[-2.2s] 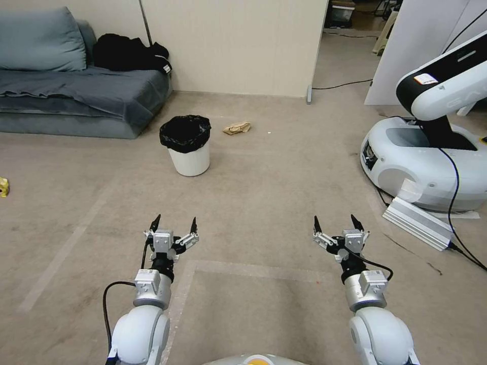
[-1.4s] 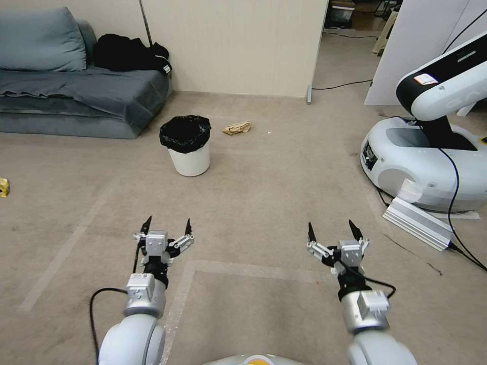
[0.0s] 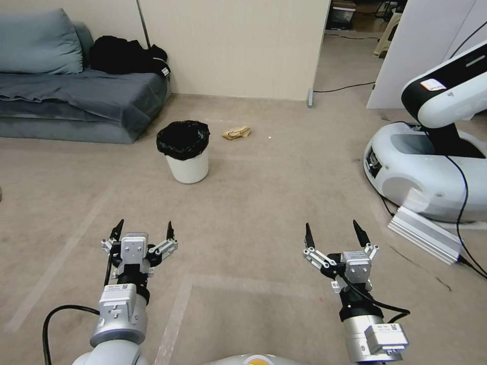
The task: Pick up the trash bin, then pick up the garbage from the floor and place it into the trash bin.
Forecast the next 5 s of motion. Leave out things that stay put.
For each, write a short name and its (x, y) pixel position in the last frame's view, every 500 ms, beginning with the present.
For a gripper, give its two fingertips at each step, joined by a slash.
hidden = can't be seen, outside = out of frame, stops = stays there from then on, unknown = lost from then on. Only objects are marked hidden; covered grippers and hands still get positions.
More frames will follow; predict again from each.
white trash bin with black liner: (184, 151) (177, 171) (170, 190) (162, 211) (153, 234) (151, 244) stops
crumpled brown paper bag: (237, 133) (236, 146) (236, 159) (235, 172) (234, 186) (234, 192) stops
robot's left gripper: (123, 222)/(170, 222) (122, 222)/(169, 222) (120, 223)/(167, 223) (120, 224)/(167, 223) (121, 225)/(167, 224) (117, 223)/(163, 222) (85, 214)/(131, 205) (101, 237)/(139, 227) (95, 249)/(133, 238) (98, 253)/(135, 240) (106, 251)/(132, 240)
robot's right gripper: (353, 223)/(308, 225) (352, 223)/(307, 226) (352, 225)/(307, 227) (349, 226)/(305, 230) (347, 226)/(303, 230) (345, 225)/(301, 230) (345, 220)/(302, 226) (341, 225)/(299, 231) (339, 228)/(298, 232) (338, 229)/(297, 233) (336, 231)/(296, 236)

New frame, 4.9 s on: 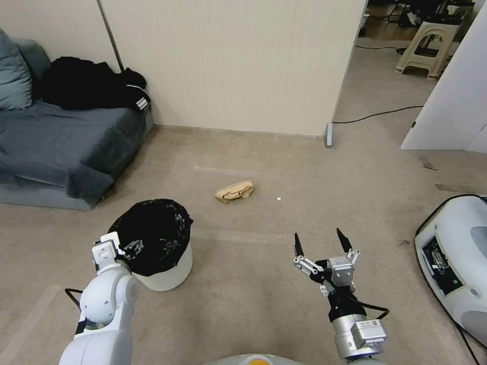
white trash bin with black liner: (151, 244) (154, 244) (155, 244) (158, 246) (158, 224) (166, 237) (167, 253) (168, 253) (169, 251) (170, 249) (170, 248)
crumpled brown paper bag: (234, 192) (234, 192) (234, 192) (234, 192) (234, 192) (234, 192) (234, 192) (233, 199) (233, 213) (233, 227) (233, 227)
robot's left gripper: (103, 251)/(135, 238) (111, 251)/(124, 246) (117, 256)/(120, 254) (118, 246)/(119, 246) (112, 220)/(112, 220) (117, 231)/(118, 231) (118, 245)/(119, 245) (119, 246)/(120, 246) (121, 244)/(122, 243) (122, 243)/(123, 242) (126, 235)/(126, 235)
robot's right gripper: (337, 230)/(297, 235) (336, 230)/(296, 235) (336, 229)/(295, 234) (342, 224)/(300, 229) (342, 219)/(299, 224) (345, 216)/(301, 221) (345, 216)/(301, 221) (342, 217)/(298, 223) (338, 218)/(295, 225) (335, 216)/(292, 224) (324, 194)/(287, 208)

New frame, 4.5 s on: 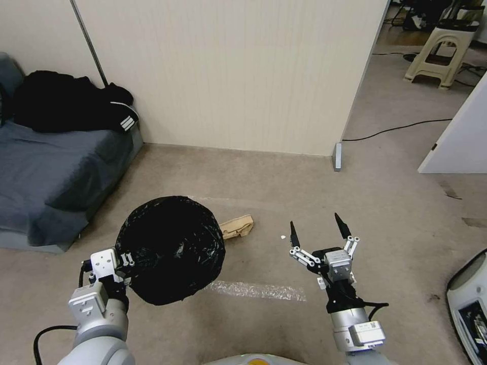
white trash bin with black liner: (170, 249) (170, 248) (170, 246) (171, 244) (175, 245) (179, 247) (183, 251) (187, 256) (187, 260) (187, 265) (187, 266)
robot's left gripper: (122, 243)/(123, 242) (126, 235)/(126, 235) (120, 236)/(121, 236) (122, 236)/(123, 236) (122, 237)/(123, 237) (125, 236)/(126, 236) (138, 241)/(139, 241) (140, 246)/(140, 246) (141, 248)/(141, 248) (139, 254)/(140, 254) (141, 254)/(141, 254)
robot's right gripper: (335, 216)/(292, 224) (324, 194)/(287, 208) (292, 182)/(269, 204) (268, 197)/(255, 221) (260, 204)/(252, 228) (254, 207)/(249, 230) (244, 208)/(238, 231) (236, 202)/(229, 225) (234, 200)/(226, 223) (239, 203)/(227, 225) (225, 216)/(219, 240)

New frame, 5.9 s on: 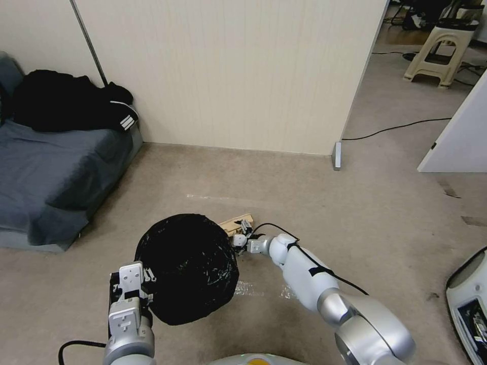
white trash bin with black liner: (186, 268) (187, 270) (188, 272) (189, 273) (190, 273) (192, 273) (193, 274) (194, 275) (192, 273) (184, 268) (179, 265)
crumpled brown paper bag: (233, 227) (233, 227) (233, 227) (233, 227) (233, 227) (233, 227) (232, 225) (230, 218) (226, 209) (214, 182) (198, 167)
robot's left gripper: (139, 256)/(139, 256) (138, 258)/(139, 257) (140, 258)/(140, 258) (141, 259)/(142, 259) (143, 259)/(143, 259) (146, 259)/(146, 259) (147, 259)/(147, 259) (148, 260)/(148, 259) (148, 259)/(149, 259) (135, 257)/(135, 257) (132, 254)/(132, 254)
robot's right gripper: (235, 223)/(232, 247) (244, 220)/(240, 244) (249, 217)/(244, 240) (251, 214)/(246, 236) (250, 216)/(247, 230) (250, 216)/(247, 227) (251, 216)/(249, 223) (250, 219)/(250, 219) (249, 221)/(248, 221) (239, 195)/(239, 195) (227, 166)/(227, 166)

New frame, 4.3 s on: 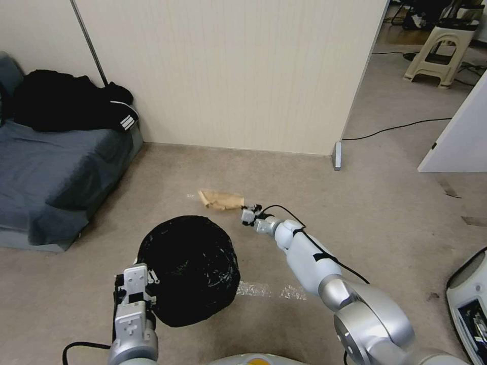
white trash bin with black liner: (188, 270) (178, 266) (181, 264) (183, 261) (185, 259) (184, 258) (182, 259) stops
crumpled brown paper bag: (221, 200) (204, 156) (190, 183) (176, 210) (167, 233) (168, 248) (178, 257) (188, 265) stops
robot's left gripper: (143, 258)/(143, 258) (131, 256)/(131, 256) (136, 251)/(136, 251) (139, 247)/(140, 247) (139, 246)/(140, 246) (139, 245)/(139, 245) (135, 244)/(135, 244) (136, 247)/(136, 246) (138, 239)/(138, 239) (138, 239)/(138, 239) (136, 242)/(136, 242)
robot's right gripper: (242, 210)/(242, 210) (227, 176)/(227, 176) (215, 185)/(215, 185) (199, 239)/(199, 239) (192, 262)/(192, 262) (196, 265)/(189, 278) (206, 253)/(190, 287) (234, 204)/(207, 239) (298, 192)/(259, 210) (318, 223)/(281, 231) (313, 227)/(276, 235)

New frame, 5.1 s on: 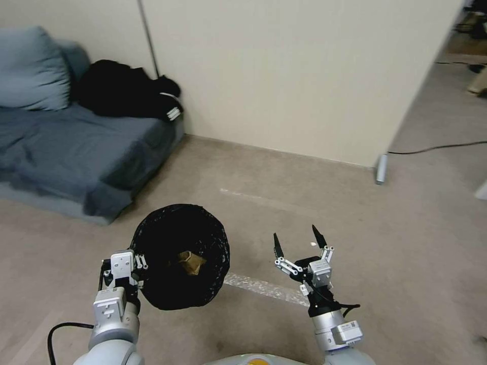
robot's right gripper: (312, 227)/(275, 236) (313, 224)/(276, 232) (314, 219)/(277, 228) stops

